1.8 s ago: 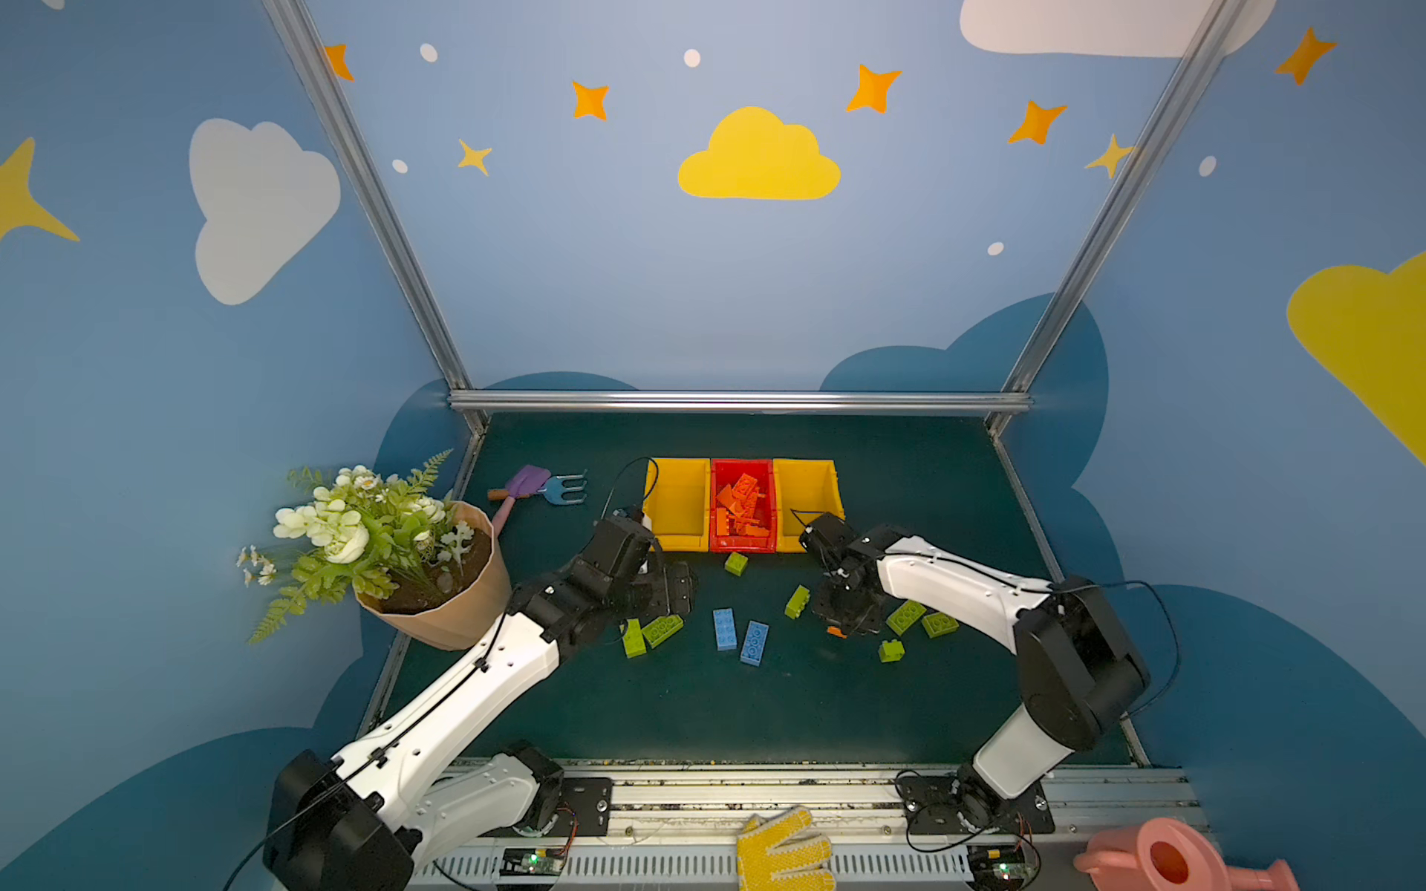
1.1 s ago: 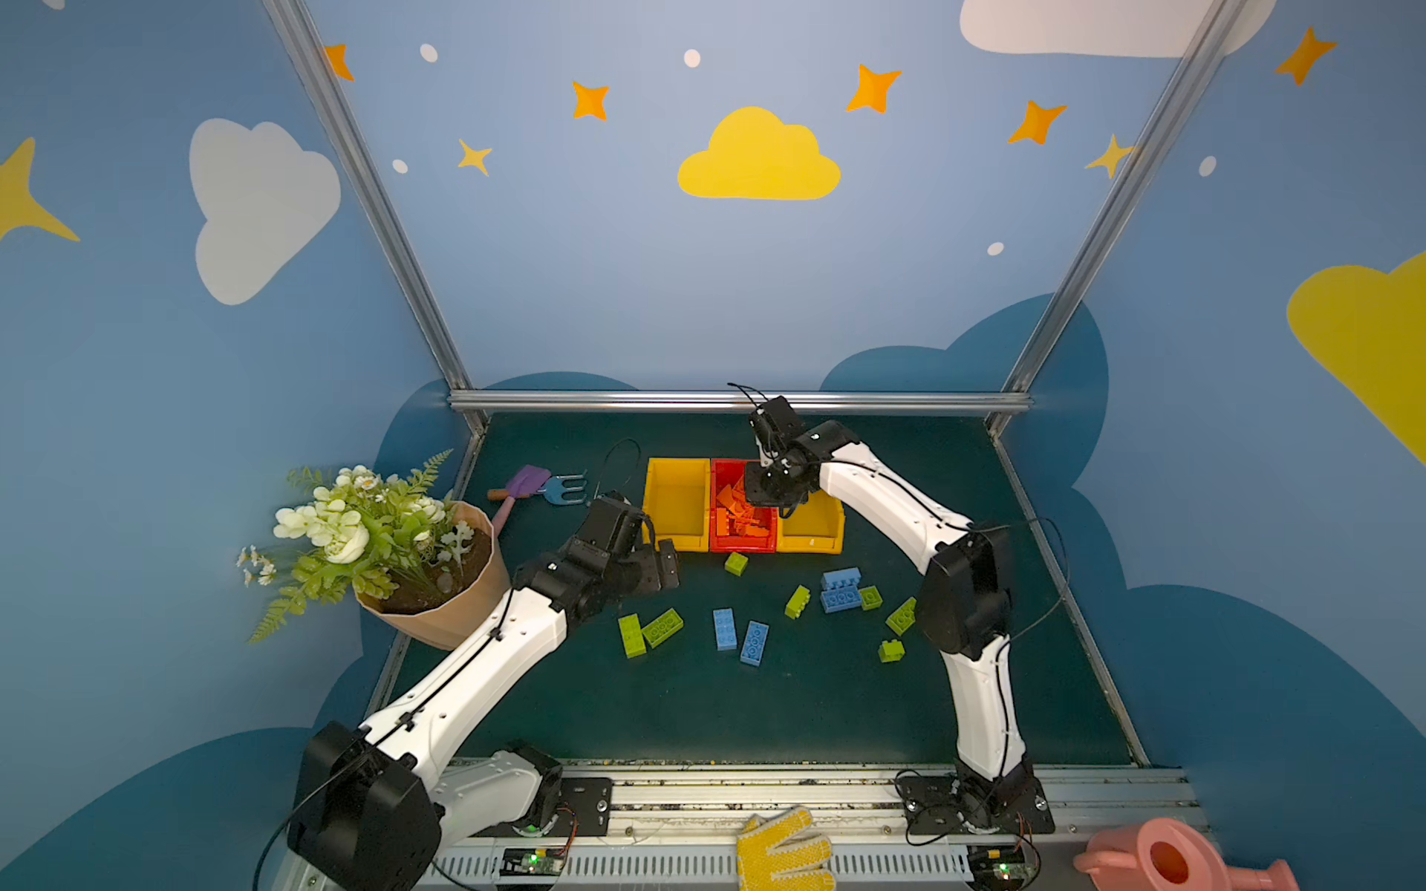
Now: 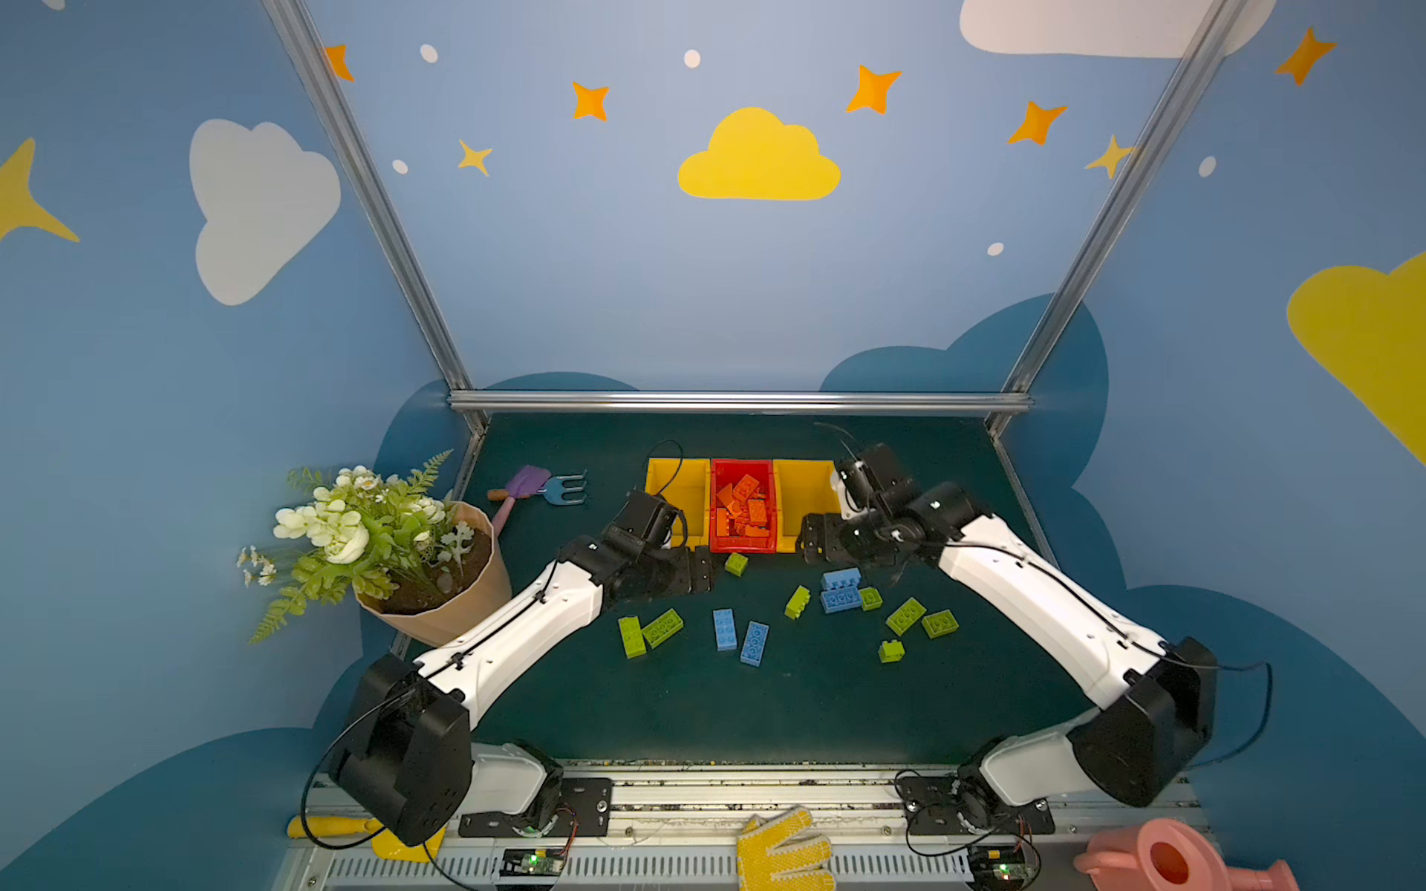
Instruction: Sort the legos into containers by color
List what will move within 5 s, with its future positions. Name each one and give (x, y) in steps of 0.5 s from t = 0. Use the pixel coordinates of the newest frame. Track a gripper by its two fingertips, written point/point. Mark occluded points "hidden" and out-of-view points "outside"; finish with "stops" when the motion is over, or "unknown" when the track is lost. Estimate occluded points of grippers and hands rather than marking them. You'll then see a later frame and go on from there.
small green lego brick: (735, 564) hidden hidden hidden hidden hidden hidden hidden (677, 521) stops
robot's left gripper: (664, 577)/(716, 574) (696, 577)/(745, 585) (715, 560)/(749, 570) (732, 559)/(756, 568) (741, 568)/(754, 573) (714, 556)/(728, 560) (662, 497)/(676, 498) (656, 494)/(696, 497) (627, 522)/(679, 515) (597, 583)/(650, 567) (606, 620)/(658, 602)
robot's right gripper: (800, 548)/(850, 550) (865, 574)/(918, 585) (895, 574)/(948, 590) (910, 578)/(963, 595) (911, 580)/(965, 599) (900, 585)/(951, 603) (887, 575)/(934, 593) (888, 566)/(935, 586) (878, 560)/(925, 579) (858, 569)/(904, 584) (842, 572)/(887, 585)

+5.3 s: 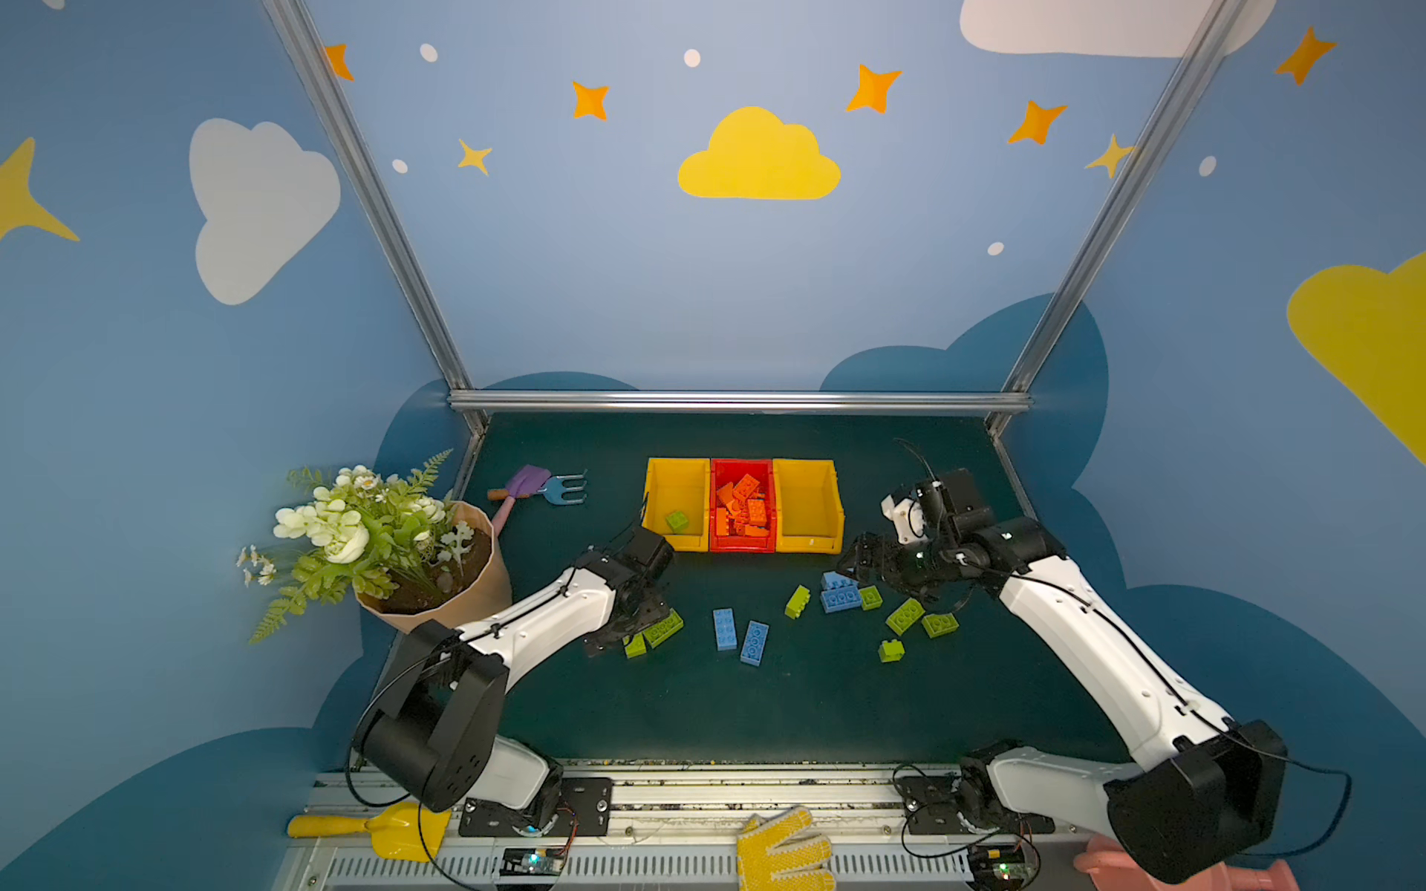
long green lego brick: (633, 637) (628, 646) (622, 657) (658, 551) (674, 503) (673, 499) (673, 499) (673, 499) hidden hidden (673, 499)
long green lego brick: (662, 628) (662, 628) (662, 628) (662, 628) (662, 628) (662, 628) (662, 628) (663, 629) (669, 580) (678, 513) (691, 515)
robot's left gripper: (601, 635)/(650, 614) (594, 663)/(633, 641) (612, 660)/(624, 653) (654, 511)/(667, 509) (659, 493)/(691, 491) (636, 518)/(684, 518) (640, 618)/(685, 626) (663, 628)/(679, 631) (678, 568)/(691, 571) (673, 493)/(685, 494) (669, 483)/(698, 485)
robot's right gripper: (839, 569)/(883, 582) (843, 578)/(888, 590) (844, 581)/(889, 594) (854, 583)/(899, 597) (869, 578)/(918, 595) (856, 578)/(903, 595) (830, 574)/(874, 587) (841, 576)/(886, 588) (850, 584)/(896, 596) (861, 580)/(909, 594) (868, 576)/(917, 592)

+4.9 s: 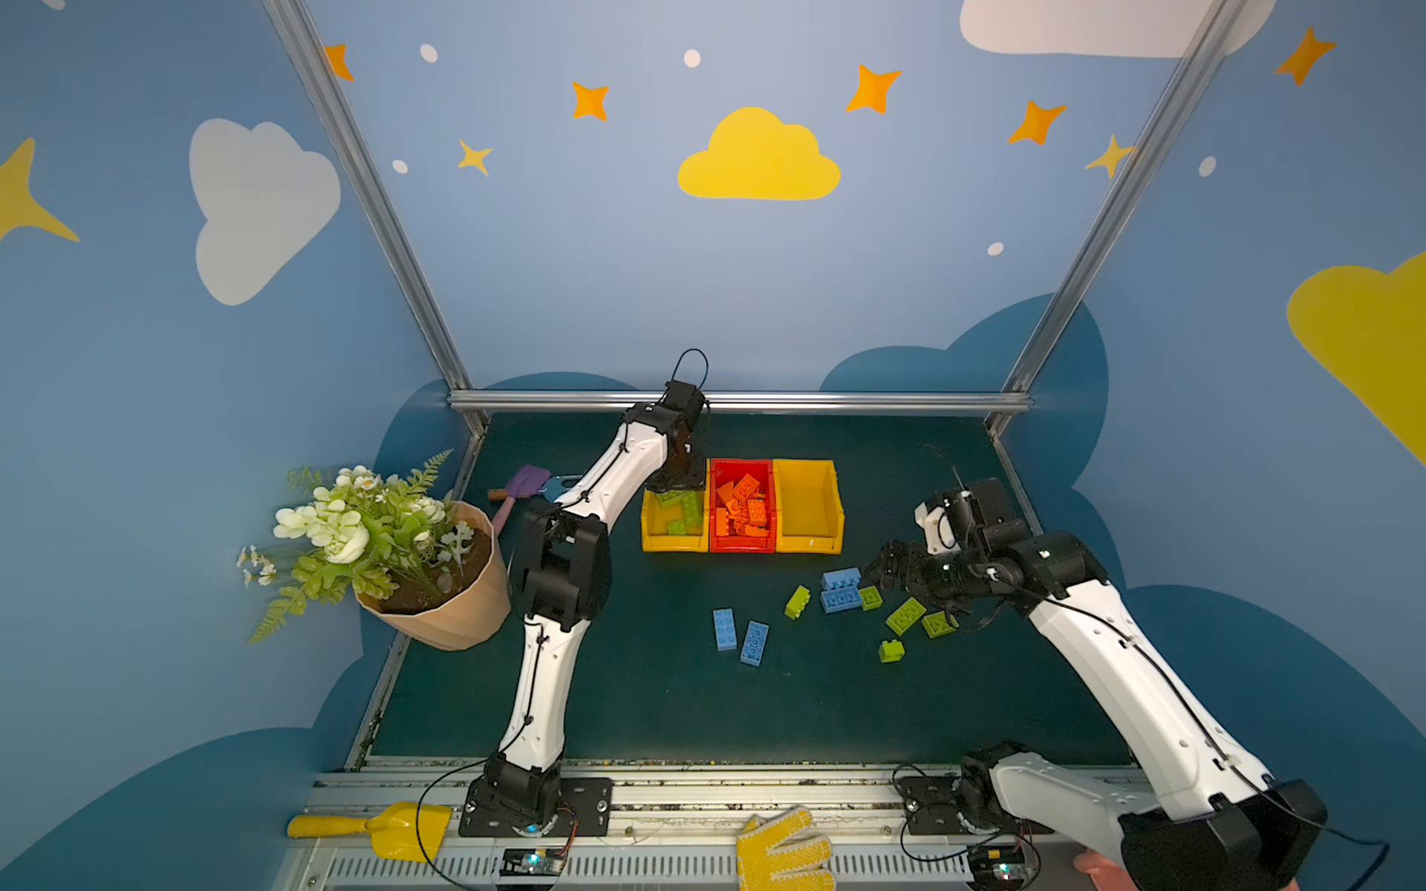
narrow green lego brick: (798, 601) (798, 601) (798, 601) (798, 601) hidden hidden (673, 508) stops
robot's left gripper: (669, 482)/(698, 485) (694, 514)/(725, 520) (774, 587)/(804, 602) (790, 585)/(818, 600) (792, 595)/(799, 600) (750, 534)/(759, 537) (665, 496)/(673, 497) (660, 481)/(686, 484) (648, 484)/(697, 487) (636, 518)/(689, 515) (657, 573)/(711, 571)
robot's right gripper: (868, 576)/(917, 592) (869, 578)/(919, 594) (884, 607)/(934, 623) (904, 630)/(957, 646) (909, 637)/(962, 652) (897, 620)/(949, 636) (883, 594)/(932, 613) (886, 583)/(936, 604) (890, 588)/(940, 613) (881, 603)/(931, 627) (874, 576)/(908, 589)

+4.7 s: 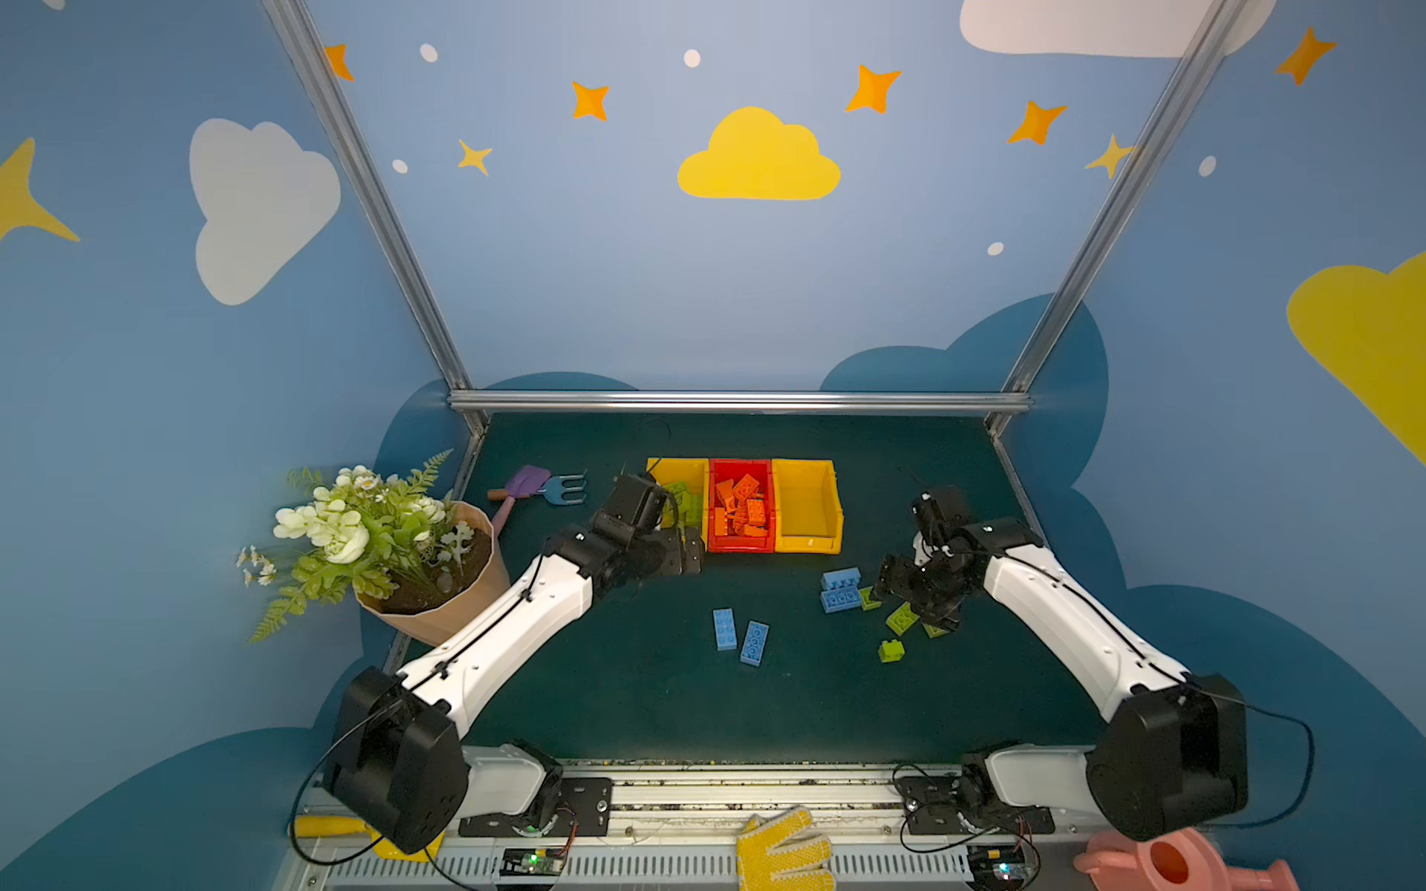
small green lego brick: (869, 597) (869, 597) (869, 597) (868, 598) (867, 599) (861, 584) (821, 533) (801, 509) stops
robot's left gripper: (648, 552)/(702, 550) (651, 571)/(707, 569) (635, 577)/(692, 577) (631, 574)/(688, 578) (628, 576)/(685, 579) (627, 580)/(684, 582) (627, 580)/(684, 581) (631, 565)/(688, 568) (664, 548)/(718, 553) (728, 558)/(780, 574) (716, 571)/(768, 589)
robot's right gripper: (874, 597)/(918, 617) (875, 571)/(903, 581) (860, 581)/(890, 590) (843, 595)/(876, 604) (856, 601)/(871, 604) (859, 601)/(874, 603) (812, 499)/(828, 502) (783, 493)/(813, 500) (826, 508)/(862, 515) (890, 611)/(932, 628) (891, 617)/(929, 638)

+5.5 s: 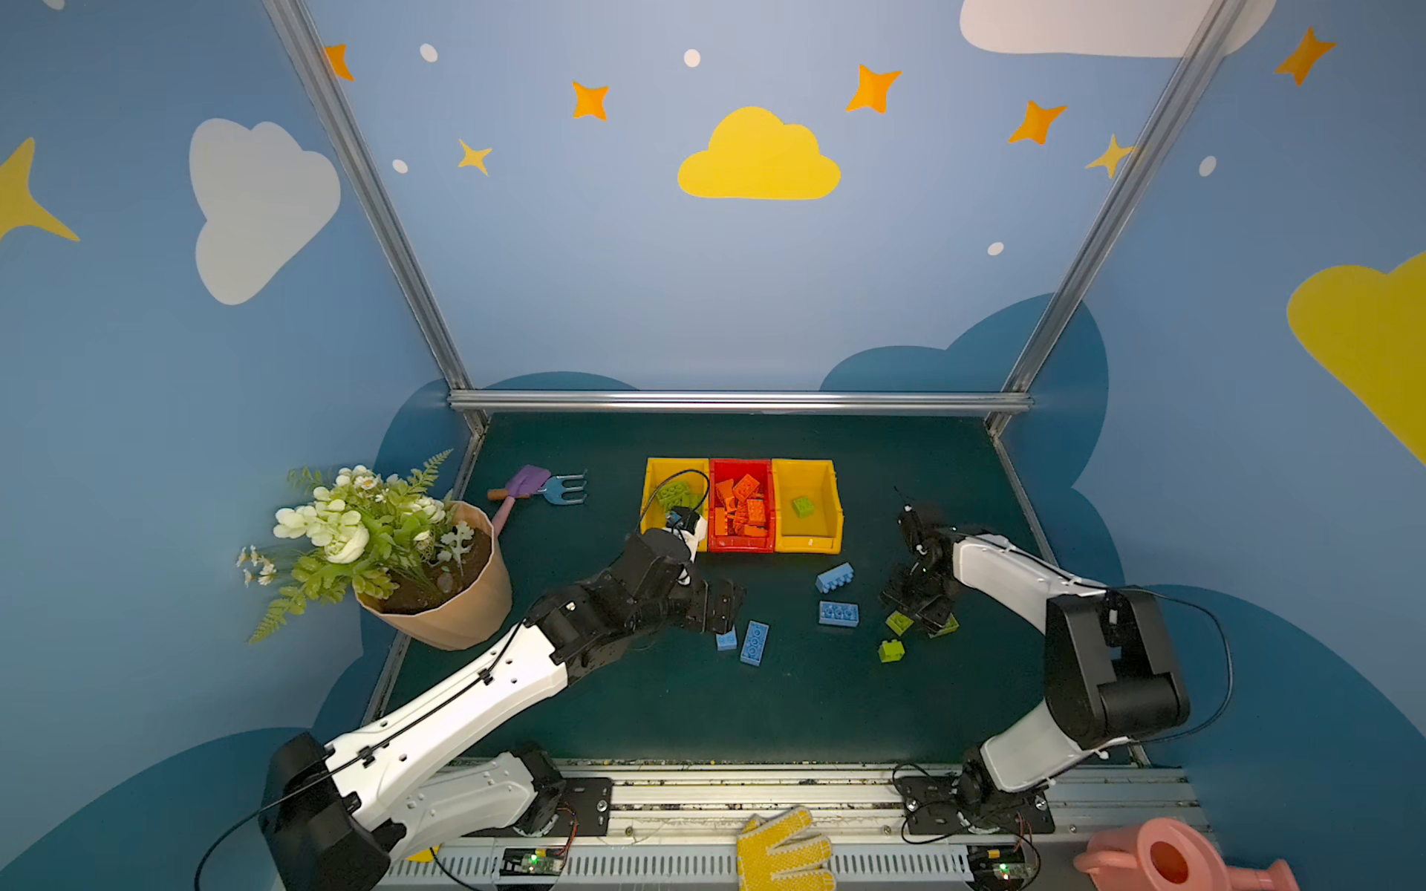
long green lego brick: (905, 615) (874, 572) (843, 529) (818, 495) (820, 495) (818, 494) (803, 495) (723, 491) (674, 490) stops
robot's left gripper: (691, 576)/(744, 594) (688, 576)/(742, 595) (682, 569)/(737, 586) (648, 562)/(706, 574) (638, 562)/(696, 570) (631, 563)/(689, 570) (625, 567)/(684, 573) (604, 573)/(664, 576) (579, 581)/(642, 579) (588, 577)/(650, 575) (629, 559)/(687, 557)
robot's right gripper: (888, 608)/(917, 625) (889, 601)/(902, 608) (833, 489)/(846, 495) (806, 492)/(818, 497) (806, 493)/(819, 499) (804, 492)/(816, 497) (792, 499)/(804, 503) (697, 476)/(710, 478) (672, 481)/(689, 481) (714, 462)/(741, 461) (796, 484)/(821, 479)

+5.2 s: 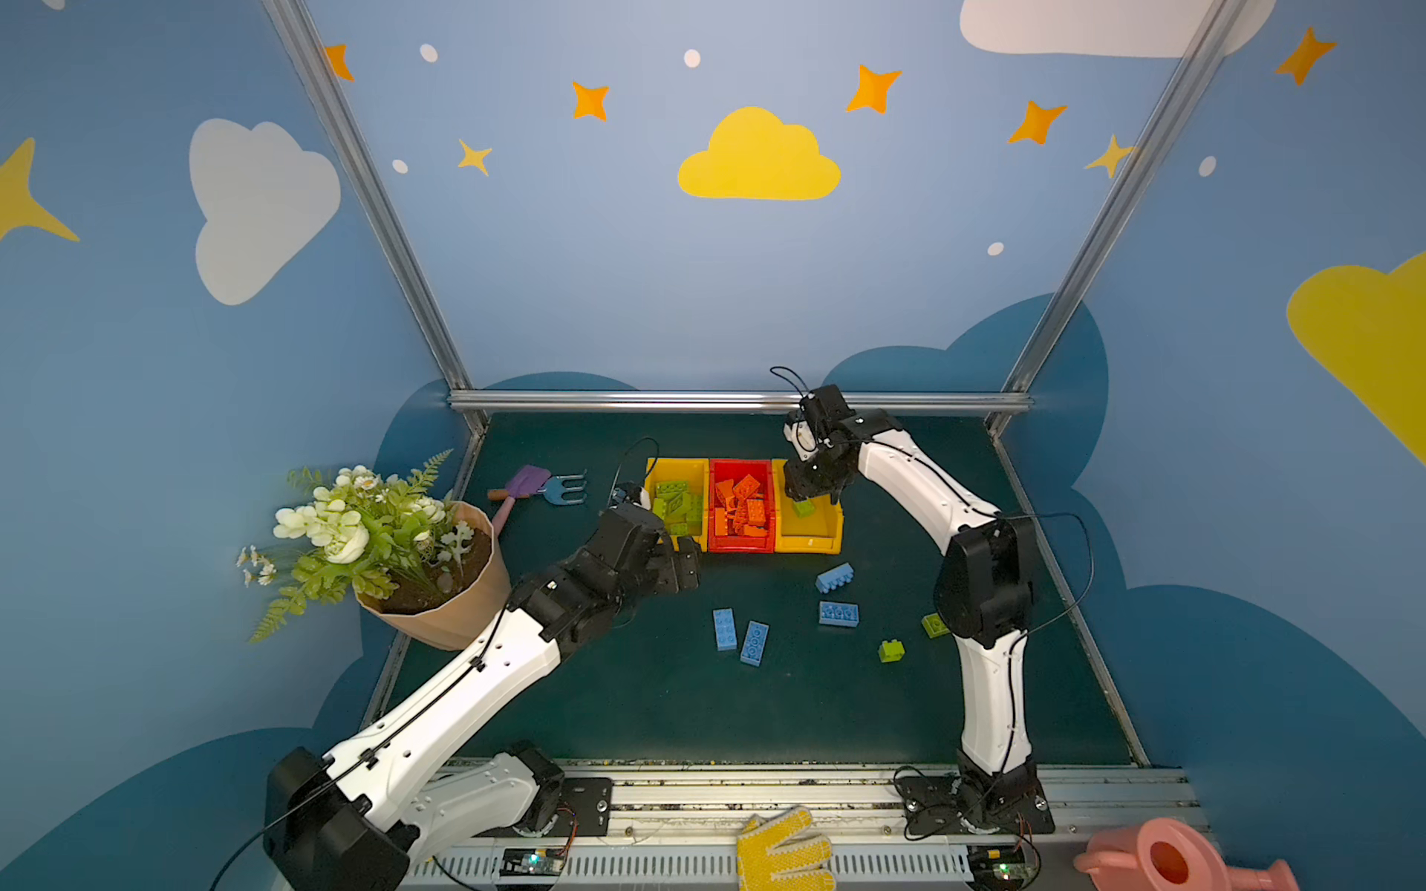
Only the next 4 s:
robot's left gripper: (642, 555)/(699, 552) (652, 545)/(710, 543) (652, 543)/(710, 544) (650, 542)/(708, 543) (647, 539)/(705, 540) (639, 541)/(698, 543) (655, 520)/(713, 529) (735, 458)/(776, 485) (796, 485)/(822, 523)
robot's right gripper: (789, 492)/(811, 486) (789, 509)/(815, 501) (788, 502)/(813, 495) (789, 505)/(814, 499) (796, 510)/(819, 499) (795, 510)/(818, 498) (766, 477)/(802, 466) (870, 520)/(927, 526) (912, 612)/(972, 627)

